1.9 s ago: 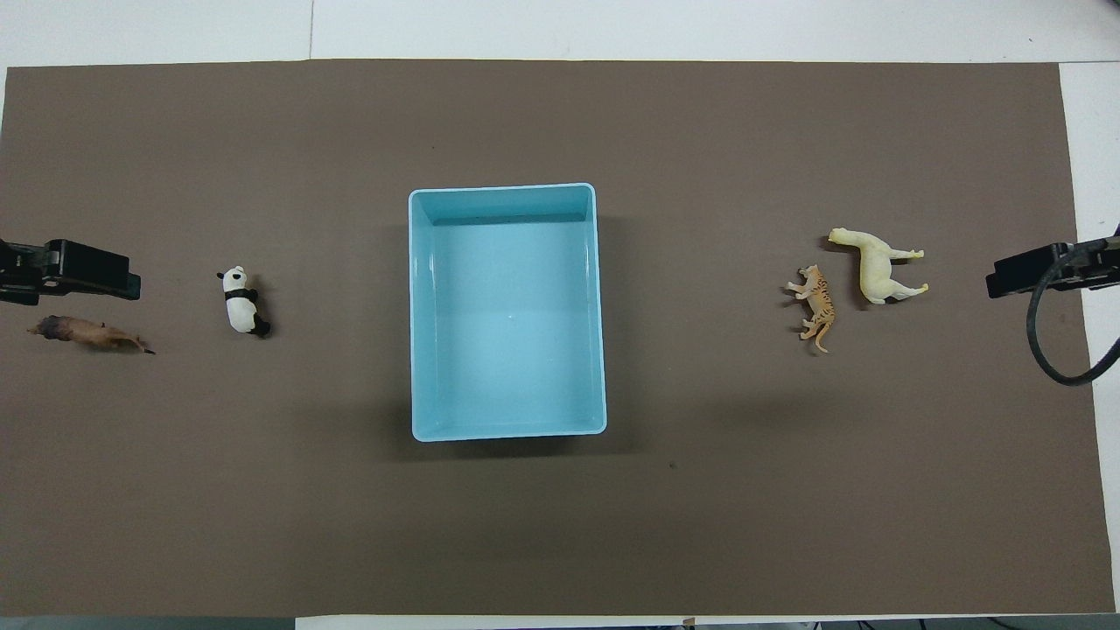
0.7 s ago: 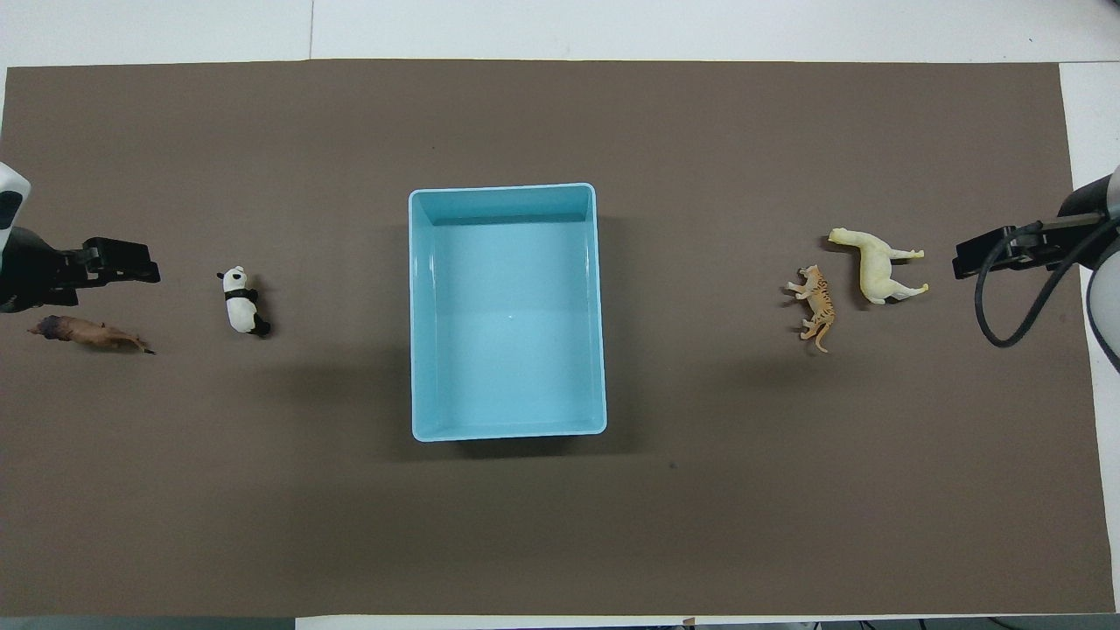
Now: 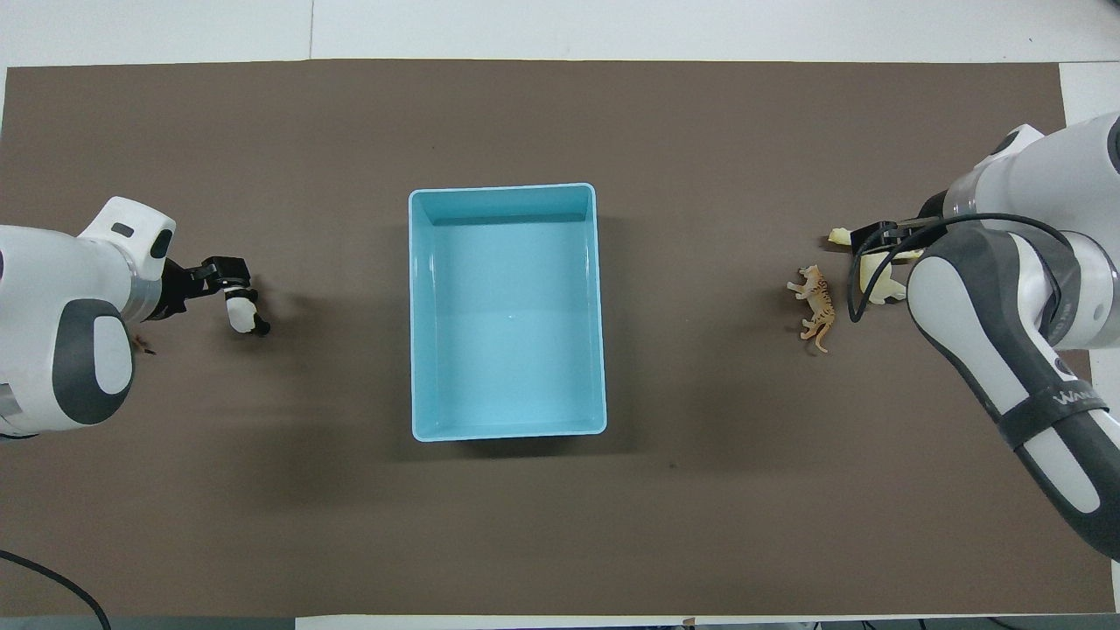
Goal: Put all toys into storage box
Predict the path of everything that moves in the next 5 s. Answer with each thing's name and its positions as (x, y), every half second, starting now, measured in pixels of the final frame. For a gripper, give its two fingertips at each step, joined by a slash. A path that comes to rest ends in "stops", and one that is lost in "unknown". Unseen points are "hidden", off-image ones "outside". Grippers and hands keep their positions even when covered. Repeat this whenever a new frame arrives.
black and white toy panda: (241, 303) (242, 303) (245, 303) (239, 295) (386, 298) (483, 332) (485, 351) (486, 366) stops
cream toy llama: (877, 266) (877, 266) (877, 266) (877, 266) (896, 247) (905, 235) (906, 220) (875, 203) (751, 209) (618, 249) (579, 283)
robot's left gripper: (239, 278)/(180, 302) (263, 292)/(206, 316) (267, 299)/(236, 313) (250, 286)/(228, 298) (404, 272)/(383, 291) (495, 336)/(476, 353) (491, 338)/(468, 359) (488, 325)/(438, 371) (264, 256)/(206, 310) (69, 270)/(18, 333) (26, 286)/(3, 356)
robot's right gripper: (926, 241)/(859, 247) (919, 256)/(855, 259) (909, 272)/(848, 271) (895, 279)/(856, 279) (906, 262)/(875, 261) (916, 248)/(883, 247) (918, 235)/(883, 234) (890, 218)/(854, 215) (787, 223)/(749, 213) (628, 279)/(590, 271) (570, 295)/(535, 288)

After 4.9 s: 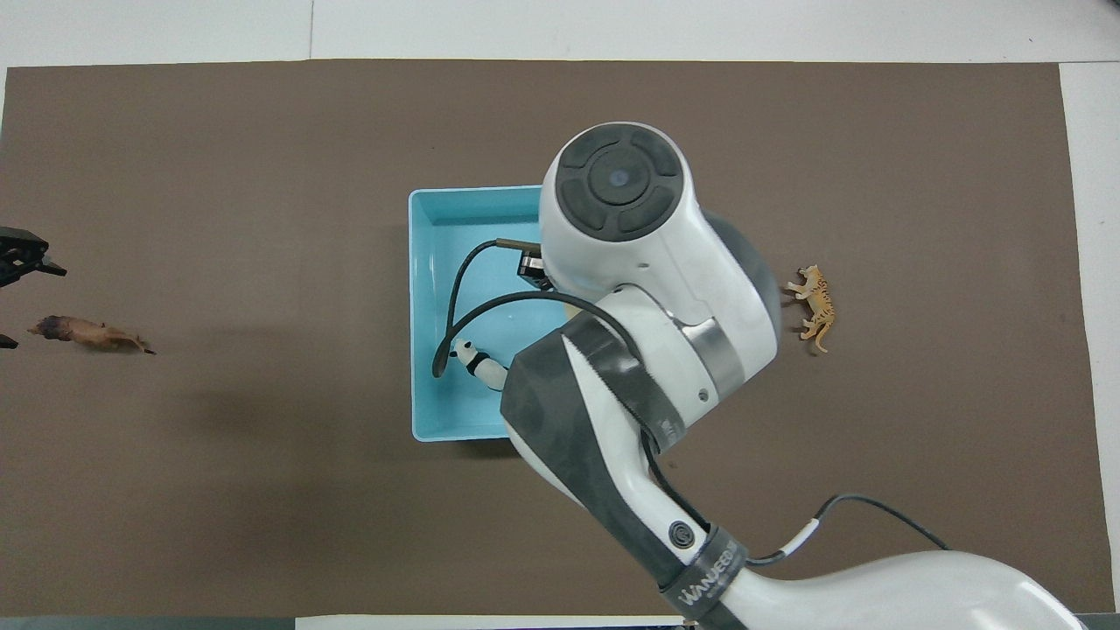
cream toy llama: (579, 283) hidden hidden hidden hidden hidden (534, 308) stops
brown toy lion: (89, 333) (89, 333) (89, 333) (89, 333) (92, 333) (115, 298) (168, 263) (386, 284) (459, 316) (477, 329) (465, 285)
robot's left gripper: (27, 284)/outside (43, 279)/(25, 345) (70, 293)/(55, 355) (97, 303)/(82, 362) (98, 317)/(90, 346) (87, 296)/(85, 301) (231, 268)/(231, 268) (435, 303)/(435, 303) (466, 326)/(466, 326) (471, 307)/(460, 344) (464, 292)/(443, 358)
robot's right gripper: (576, 303)/(540, 296) (546, 305)/(511, 299) (544, 288)/(510, 281) (543, 292)/(511, 285) (565, 300)/(501, 287) (663, 235)/(589, 226) (800, 223)/(728, 228) (841, 252)/(774, 255) (866, 275)/(801, 274) (858, 284)/(795, 282) (862, 298)/(800, 294)

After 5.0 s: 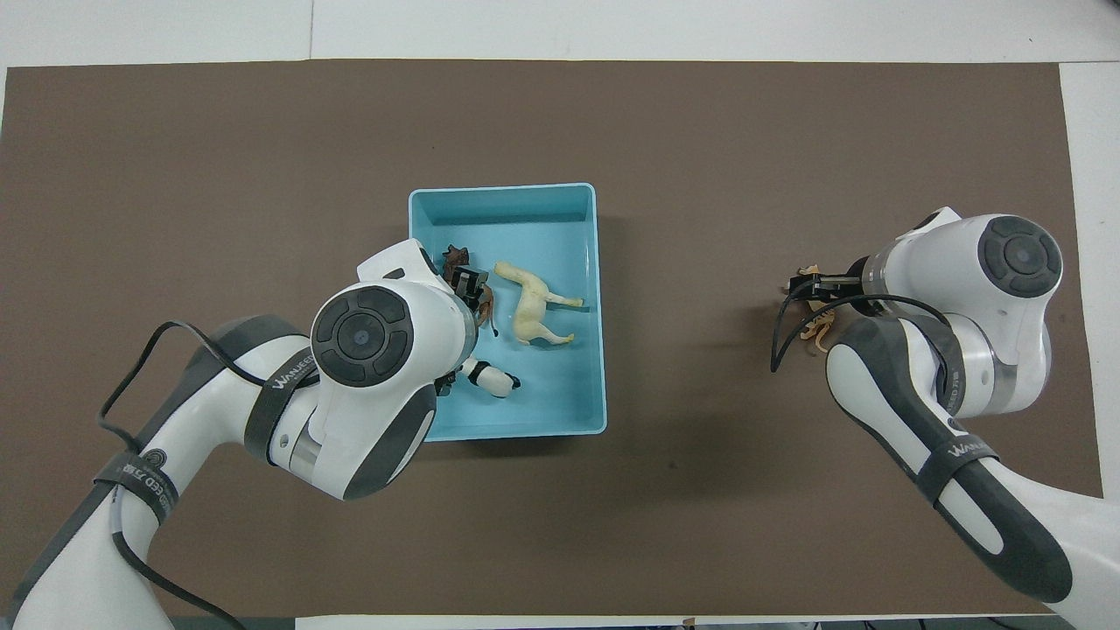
orange toy tiger: (815, 306) (815, 306) (815, 306) (815, 306) (816, 305) (817, 299) (817, 294) (757, 265) (596, 268) (495, 272) hidden
robot's left gripper: (464, 292)/(443, 358) (294, 252)/(251, 322) (86, 276)/outside (120, 296)/(26, 320) (146, 295)/(54, 310) (157, 294)/(65, 302) (143, 280)/(47, 281) (136, 279)/(39, 280) stops
robot's right gripper: (862, 298)/(800, 294) (853, 296)/(794, 293) (847, 295)/(794, 292) (836, 297)/(778, 296) (835, 298)/(783, 298) (828, 290)/(803, 291) (832, 275)/(816, 275) (780, 250)/(761, 246) (591, 278)/(572, 274) (523, 246)/(505, 243) (493, 268)/(476, 267)

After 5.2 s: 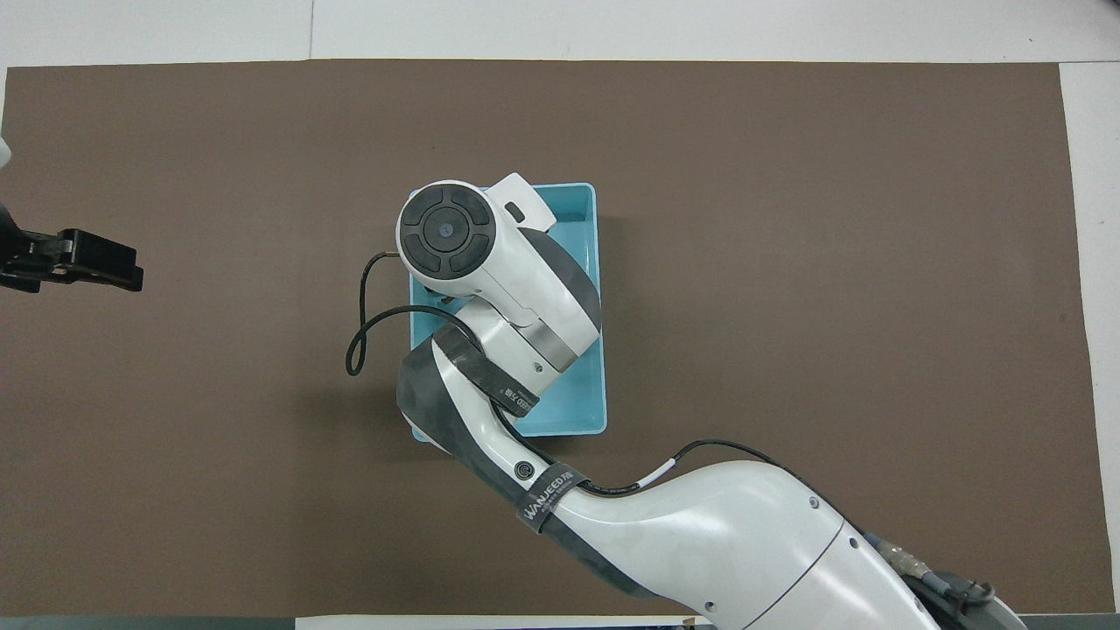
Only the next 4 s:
robot's right gripper: (503, 267)/(467, 264) (529, 252)/(478, 246) (678, 199)/(598, 196) (949, 184)/(848, 185) (1105, 231)/(995, 240) (1069, 273)/(973, 277) (1078, 267)/(983, 269) (1082, 273)/(989, 271) (1078, 277)/(985, 278)

